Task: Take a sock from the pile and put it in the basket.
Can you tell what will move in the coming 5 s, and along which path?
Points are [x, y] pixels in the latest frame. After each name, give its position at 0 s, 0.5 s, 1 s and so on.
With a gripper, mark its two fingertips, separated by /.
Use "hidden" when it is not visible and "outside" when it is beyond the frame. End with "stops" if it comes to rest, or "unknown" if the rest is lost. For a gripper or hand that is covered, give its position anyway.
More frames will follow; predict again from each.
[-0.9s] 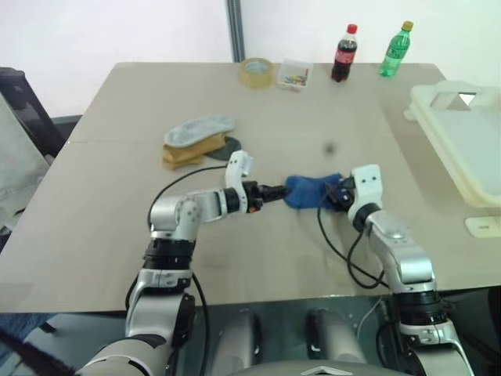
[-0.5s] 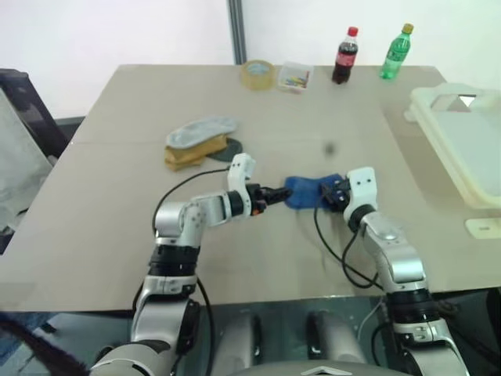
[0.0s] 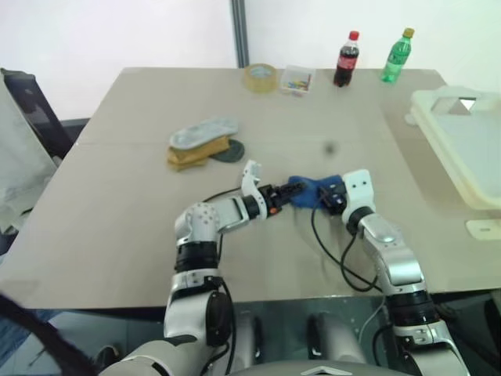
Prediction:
blue sock: [318, 192] [323, 191] [328, 191] [335, 191] [344, 192] [347, 191] [348, 187] [345, 185] stops
left gripper: [306, 186]/[304, 184] [317, 179]/[314, 177] [328, 171]/[325, 169] [339, 168]/[336, 166] [348, 172]/[345, 170] [352, 174]/[349, 172] [352, 175]/[349, 173] [355, 178]/[353, 175] [358, 179]/[355, 176] [358, 181]/[355, 179] [357, 186]/[355, 183]
right gripper: [317, 190]/[321, 187] [317, 190]/[321, 187] [318, 190]/[322, 187] [323, 194]/[331, 188] [336, 204]/[352, 191] [342, 202]/[357, 190] [349, 191]/[357, 185] [354, 181]/[359, 178] [356, 190]/[371, 174] [353, 190]/[365, 175] [350, 189]/[358, 180]

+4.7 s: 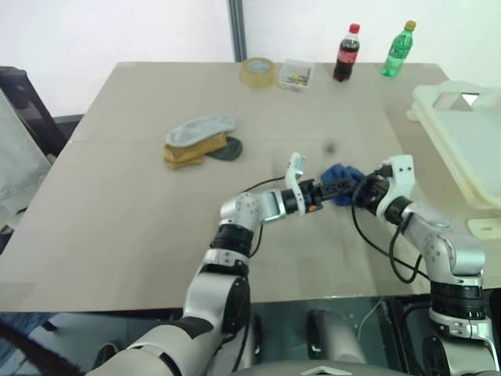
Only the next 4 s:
blue sock: [344, 185] [342, 184] [340, 183] [344, 181] [383, 165] [451, 116] [485, 137] [483, 142] [480, 148]
left gripper: [357, 184]/[355, 182] [358, 187]/[355, 184] [358, 190]/[356, 187] [356, 193]/[351, 185] [352, 189]/[334, 166] [380, 169]/[359, 142] [385, 184]/[365, 156] [346, 194]/[328, 170] [308, 205]/[290, 184]
right gripper: [350, 190]/[359, 179] [350, 189]/[357, 181] [349, 189]/[355, 183] [354, 188]/[358, 184] [391, 170]/[394, 166] [452, 117]/[455, 112] outside outside [404, 222]/[422, 210]

